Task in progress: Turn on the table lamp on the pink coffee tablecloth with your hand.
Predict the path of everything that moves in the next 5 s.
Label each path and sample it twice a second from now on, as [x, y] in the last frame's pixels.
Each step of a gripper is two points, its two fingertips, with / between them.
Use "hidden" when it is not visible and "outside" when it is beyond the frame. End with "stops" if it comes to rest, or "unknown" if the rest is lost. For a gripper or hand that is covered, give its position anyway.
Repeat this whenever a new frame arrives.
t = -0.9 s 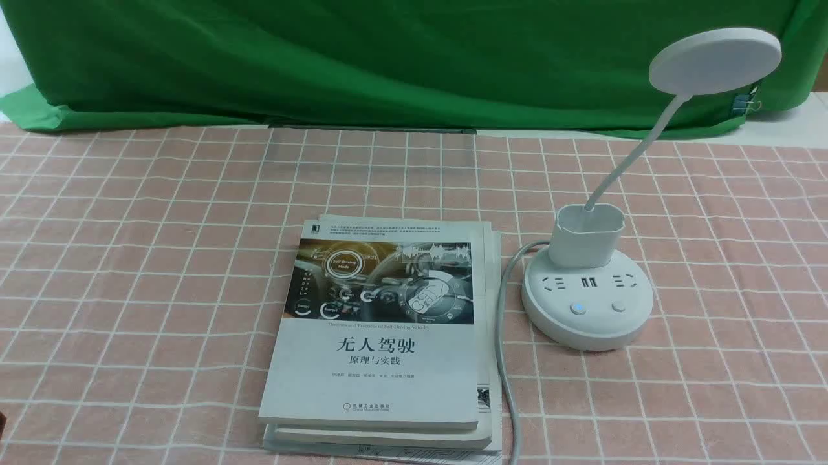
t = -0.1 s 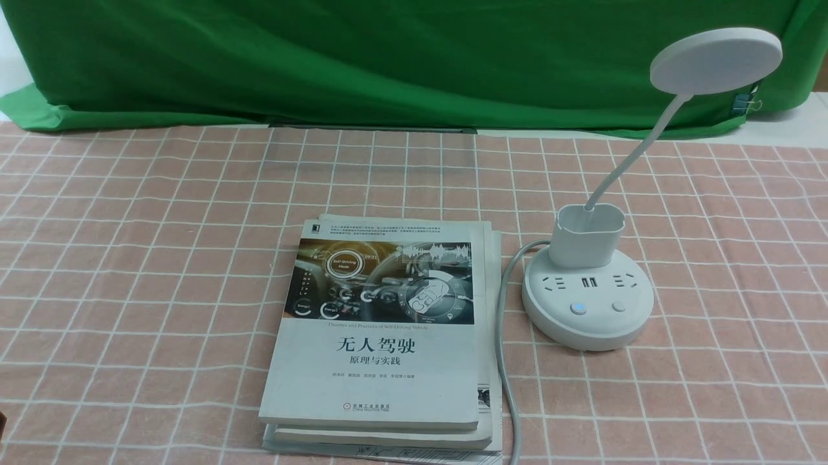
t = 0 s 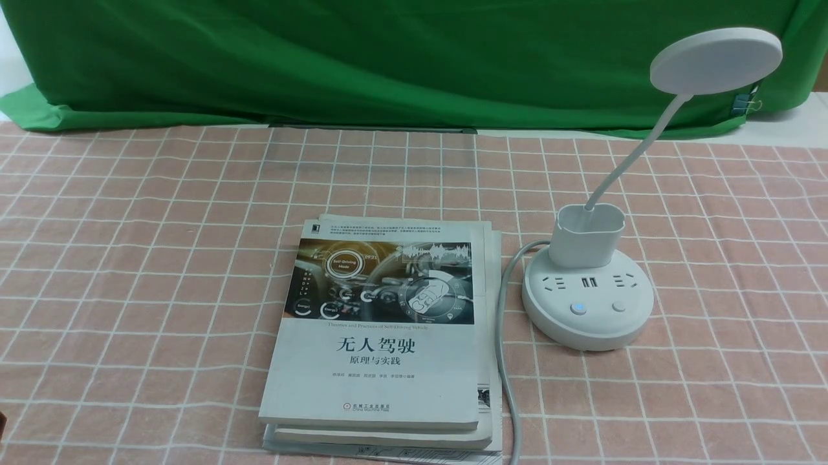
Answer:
robot's right gripper: outside outside outside [801, 324]/[805, 324] [640, 309]/[643, 308] [615, 299]/[618, 298] [612, 290]/[615, 290] [614, 305]/[617, 305] [615, 307]/[617, 306] [613, 309]/[616, 308] [661, 263]/[664, 262]

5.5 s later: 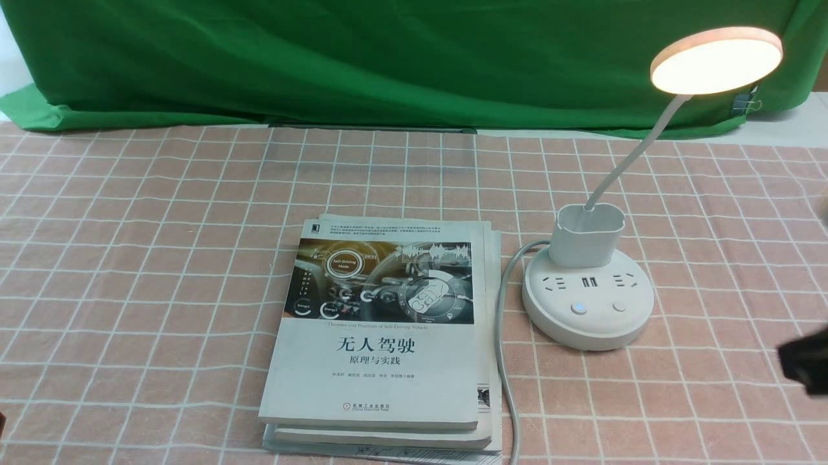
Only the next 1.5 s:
robot's right gripper: [784, 357]/[788, 356] outside outside outside

